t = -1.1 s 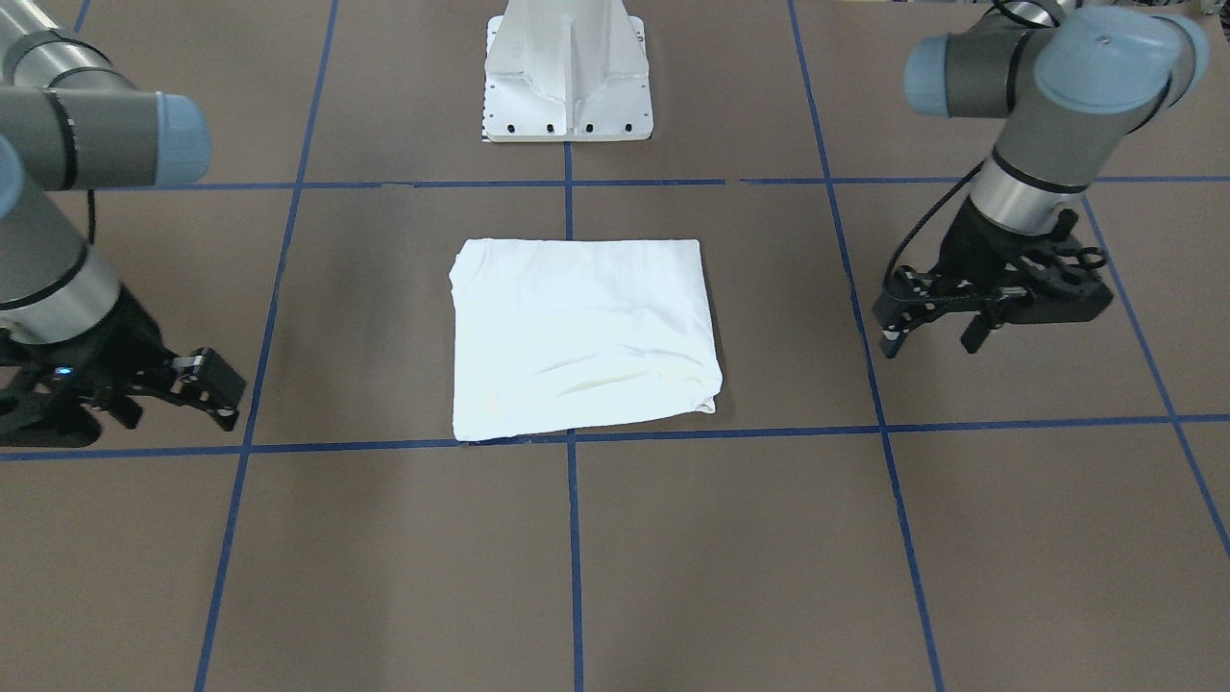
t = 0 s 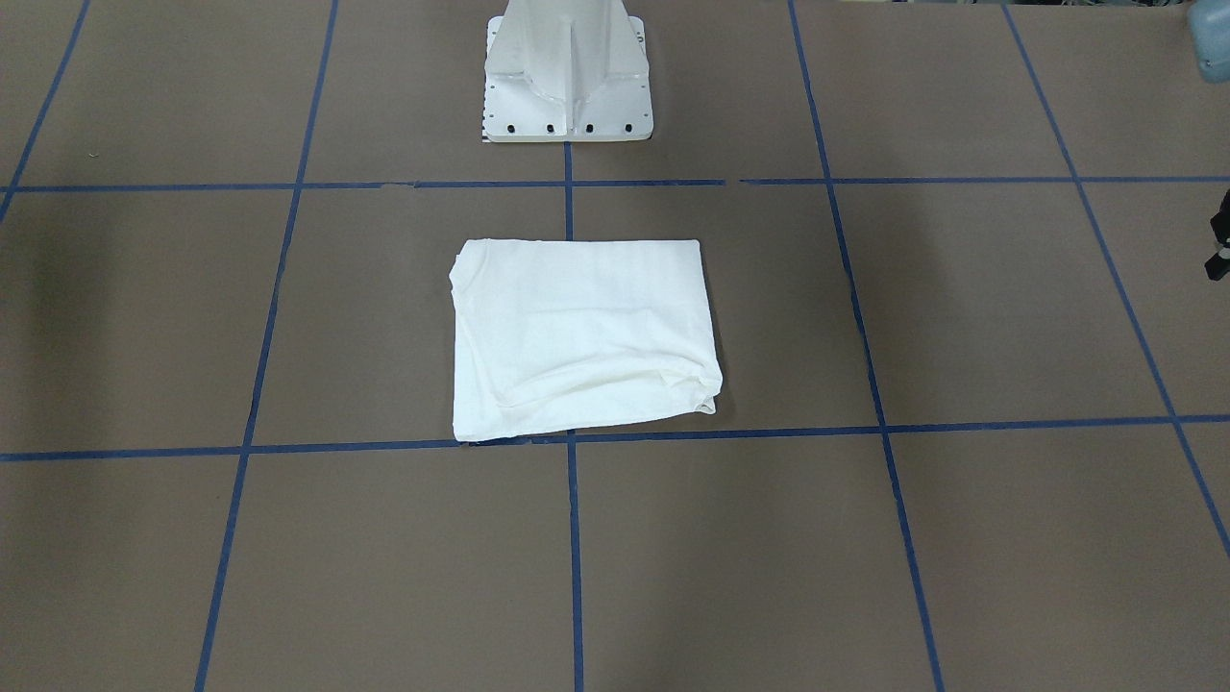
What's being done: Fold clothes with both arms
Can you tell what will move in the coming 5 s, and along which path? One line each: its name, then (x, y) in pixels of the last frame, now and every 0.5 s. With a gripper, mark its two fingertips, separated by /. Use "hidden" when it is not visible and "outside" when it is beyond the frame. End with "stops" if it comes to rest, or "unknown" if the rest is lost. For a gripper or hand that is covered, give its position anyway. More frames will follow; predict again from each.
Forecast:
robot's left gripper: outside/(1212, 276) outside outside outside stops

